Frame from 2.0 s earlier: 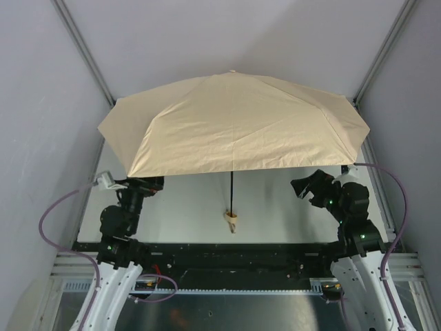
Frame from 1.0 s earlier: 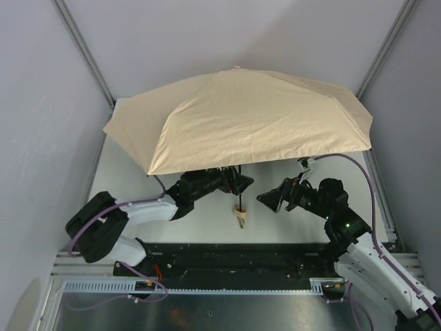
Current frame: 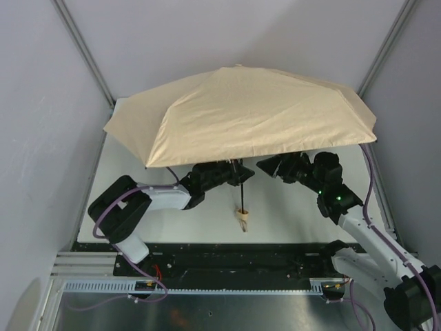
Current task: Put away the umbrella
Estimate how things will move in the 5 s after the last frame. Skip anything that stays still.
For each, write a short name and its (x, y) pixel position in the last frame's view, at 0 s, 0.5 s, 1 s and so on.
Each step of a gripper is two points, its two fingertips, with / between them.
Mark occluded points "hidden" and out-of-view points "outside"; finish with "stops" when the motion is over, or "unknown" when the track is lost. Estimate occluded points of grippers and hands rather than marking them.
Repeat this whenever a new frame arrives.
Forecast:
beige folding umbrella: (239, 121) (248, 105) (252, 102) (253, 102) (254, 104) (254, 103) (260, 106) (269, 109) (271, 104) (286, 89) (279, 107)
robot's left gripper: (254, 172)/(254, 172) (256, 184)/(256, 184) (258, 188)/(258, 188) (261, 188)/(261, 188) (261, 189)/(261, 189) (259, 185)/(259, 185) (254, 186)/(254, 186) (253, 191)/(254, 191) (245, 211)/(249, 213) (250, 208)/(250, 208) (244, 220)/(244, 220)
robot's right gripper: (258, 163)/(269, 167) (250, 115)/(252, 125) (255, 84)/(253, 91) (245, 83)/(245, 90) (237, 83)/(238, 88) (240, 82)/(240, 83) (243, 97)/(244, 98) (254, 103)/(254, 104) (262, 89)/(262, 90) (261, 91)/(262, 92) (268, 109)/(269, 111)

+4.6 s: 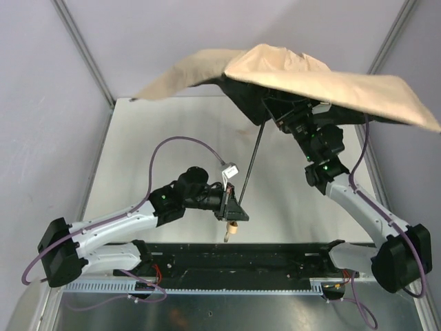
beige folding umbrella: (289, 93) (275, 113) (259, 131) (239, 142) (225, 147) (233, 149) (237, 157) (234, 174) (231, 180) (228, 183) (225, 186)
robot's left gripper: (248, 214)/(248, 214) (247, 218)/(247, 218) (246, 175)/(246, 175) (246, 175)/(246, 175) (217, 179)/(225, 185) (214, 195)/(221, 202) (165, 172)/(166, 205) (194, 149)/(205, 144) (212, 152)/(217, 152) (224, 150)/(225, 150) (229, 152)/(231, 154)
robot's right gripper: (261, 99)/(262, 100) (271, 110)/(272, 112) (231, 157)/(232, 158) (229, 158)/(230, 160) (230, 162)/(231, 162) (249, 145)/(250, 145) (259, 150)/(259, 150) (255, 169)/(254, 167) (251, 175)/(250, 173) (248, 180)/(247, 177) (236, 193)/(235, 190)

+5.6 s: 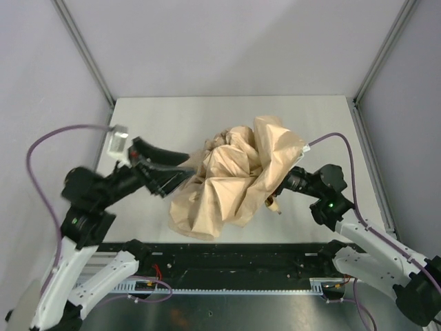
beige folding umbrella: (236, 179) (252, 177) (260, 177) (262, 175) (262, 175) (261, 171) (260, 171) (259, 171) (252, 173) (240, 175) (236, 173)
robot's left gripper: (190, 154)/(196, 167) (212, 188)/(215, 195) (222, 198)/(226, 214) (203, 192)/(207, 198) (255, 228)/(255, 230) (217, 204)/(219, 215) (205, 199)/(215, 206) (223, 197)/(224, 198) (217, 179)/(217, 179) (210, 158)/(218, 164) (201, 163)/(212, 173)
robot's right gripper: (242, 178)/(242, 175) (258, 175)/(257, 171) (262, 170)/(262, 166) (265, 174)/(264, 171) (265, 171)/(264, 169) (264, 170)/(263, 167) (264, 170)/(263, 167) (264, 170)/(263, 167) (252, 177)/(251, 173) (237, 180)/(235, 178) (235, 180)/(233, 178)

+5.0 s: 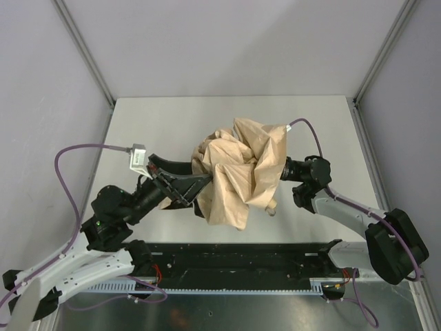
beige folding umbrella: (236, 173) (237, 180) (233, 183) (227, 182) (209, 174) (193, 168) (196, 170) (195, 171) (192, 174) (189, 178) (195, 191)
robot's left gripper: (201, 163)/(212, 173) (213, 159)/(223, 162) (213, 163)/(222, 168) (223, 162)/(225, 162) (193, 160)/(195, 161) (178, 160)/(180, 160) (185, 158)/(187, 158) (180, 155)/(182, 155) (187, 151)/(188, 151) (179, 158)/(181, 157) (190, 174)/(191, 176)
robot's right gripper: (235, 179)/(234, 178) (230, 192)/(228, 189) (228, 197)/(227, 193) (226, 201)/(226, 198) (227, 199)/(235, 185) (245, 193)/(256, 180) (217, 202)/(223, 187) (217, 175)/(217, 175) (188, 219)/(188, 219) (211, 234)/(216, 219) (230, 185)/(239, 166)

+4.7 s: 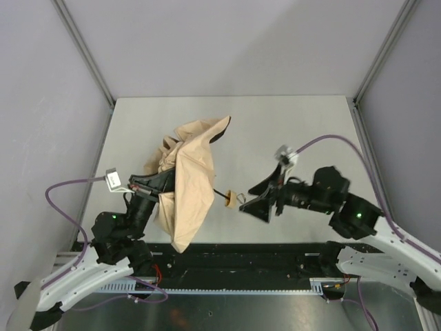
beige folding umbrella: (188, 179) (200, 200) (197, 205) (195, 201) (197, 196) (202, 200) (212, 207) (230, 198) (237, 191) stops
robot's left gripper: (178, 163)/(180, 164) (200, 183)/(201, 185) (207, 188)/(208, 190) (210, 182)/(211, 184) (214, 177)/(215, 179) (214, 184)/(214, 186) (217, 183)/(216, 196) (179, 165)/(191, 175) (215, 175)/(224, 185) (244, 176)/(250, 184) (203, 167)/(211, 181)
robot's right gripper: (238, 207)/(246, 192) (215, 200)/(223, 177) (206, 214)/(212, 187) (200, 211)/(205, 187) (198, 208)/(203, 186) (204, 205)/(204, 200) (214, 209)/(213, 205) (231, 202)/(232, 198) (235, 193)/(237, 190) (229, 196)/(231, 193) (236, 199)/(238, 195)

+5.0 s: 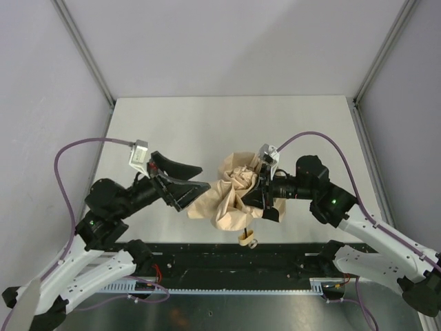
beige folding umbrella: (238, 194) (235, 195) (233, 196) (227, 195) (225, 193) (221, 191) (224, 193) (227, 188) (226, 188) (225, 185) (209, 166)
robot's left gripper: (203, 168)/(211, 182) (223, 171)/(235, 179) (213, 161)/(214, 162) (227, 151)/(227, 151) (234, 168)/(234, 168) (216, 147)/(216, 147) (223, 162)/(224, 163) (206, 155)/(218, 165) (230, 164)/(237, 173) (231, 169)/(233, 172) (197, 150)/(201, 153)
robot's right gripper: (236, 199)/(238, 195) (234, 201)/(235, 197) (232, 200)/(233, 196) (223, 200)/(224, 196) (222, 197)/(224, 193) (219, 196)/(221, 192) (222, 196)/(224, 193) (227, 188)/(229, 184) (224, 190)/(225, 186) (225, 198)/(228, 188) (226, 183)/(238, 176)

